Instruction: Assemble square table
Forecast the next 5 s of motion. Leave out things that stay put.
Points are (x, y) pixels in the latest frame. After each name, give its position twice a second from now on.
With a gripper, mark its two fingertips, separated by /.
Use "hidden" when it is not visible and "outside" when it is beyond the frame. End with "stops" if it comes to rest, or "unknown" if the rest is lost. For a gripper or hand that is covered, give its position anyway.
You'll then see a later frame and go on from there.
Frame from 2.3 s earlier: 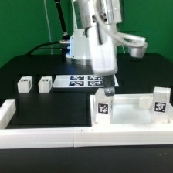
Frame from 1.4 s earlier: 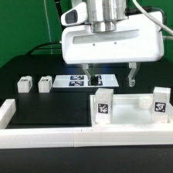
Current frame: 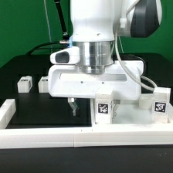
white square tabletop with attached legs: (130, 112) (130, 112) (130, 112) (130, 112) (130, 112) (111, 108) (102, 105) (94, 102) (85, 106) (102, 105) (95, 105)
gripper: (78, 115)/(107, 117) (84, 117)/(103, 118) (90, 117)/(94, 117) (90, 117)/(94, 117) (90, 117)/(94, 117) (76, 115)/(79, 115) (86, 116)/(88, 116) (87, 117)/(88, 116) (87, 121)/(86, 119) (120, 119)/(118, 118) (121, 117)/(118, 116)

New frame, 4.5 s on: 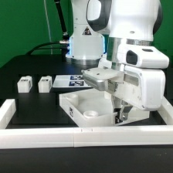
white square tabletop with attached legs: (102, 105) (95, 105) (90, 108) (86, 110) (87, 111) (103, 111) (110, 110) (106, 109) (108, 111) (120, 111) (120, 111)
gripper: (120, 119)/(118, 118) (121, 117)/(118, 116) (115, 115)/(112, 114) (120, 111)/(118, 111) (122, 111)/(120, 111) (141, 112)/(138, 111) (146, 111)/(143, 111) (142, 112)/(140, 111) (145, 112)/(142, 111) (157, 112)/(154, 111) (155, 112)/(152, 111)

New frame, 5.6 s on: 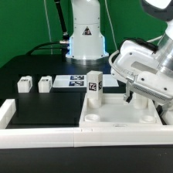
gripper: (155, 113)/(130, 103) (160, 98)/(134, 84) (126, 57)/(98, 40) (124, 60)/(99, 41) (89, 42)/(77, 24) (80, 42)/(76, 26) (50, 39)/(58, 27) (41, 42)/(57, 34) (32, 59)/(54, 56) (33, 63)/(56, 61) (32, 73)/(55, 71)

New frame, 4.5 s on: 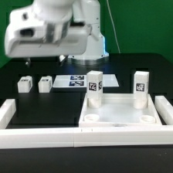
white table leg with marker tags: (45, 84) (45, 84) (45, 84) (45, 84) (45, 84) (45, 84) (46, 84) (48, 84) (51, 77) (52, 65) (47, 51)
gripper: (33, 63)/(56, 61) (32, 73)/(55, 71) (26, 80)/(50, 78) (31, 80)/(54, 77) (33, 83)/(55, 79) (32, 83)/(55, 81) (34, 85)/(56, 83) (40, 85)/(52, 83) (42, 85)/(51, 83) (45, 53)/(56, 52) (39, 51)/(51, 50)

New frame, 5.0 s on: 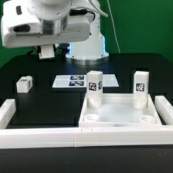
white square tabletop with attached legs: (119, 111) (119, 111) (119, 111) (119, 111) (119, 111) (119, 111) (119, 111) (119, 111) (124, 112) (129, 113) (130, 113)
white table leg with marker tags: (47, 51) (63, 53) (78, 54) (107, 59) (146, 72) (146, 84) (147, 95) (149, 97) (156, 101) (162, 102) (162, 102)
gripper: (39, 51)/(51, 50) (51, 37)/(65, 37) (61, 37)/(76, 36) (106, 50)/(122, 50) (137, 61)/(153, 60) (138, 79)/(152, 78) (140, 87)/(155, 86) (141, 89)/(156, 88) (145, 94)/(160, 93) (155, 95)/(170, 94) (146, 95)/outside

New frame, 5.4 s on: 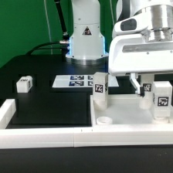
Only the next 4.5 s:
gripper: (145, 95)/outside (143, 85)/outside (138, 84)/(171, 83) (148, 96)/outside (151, 97)/outside (156, 96)/(171, 97) (162, 96)/(171, 100) (162, 97)/(170, 100) (162, 91)/outside (153, 94)/outside

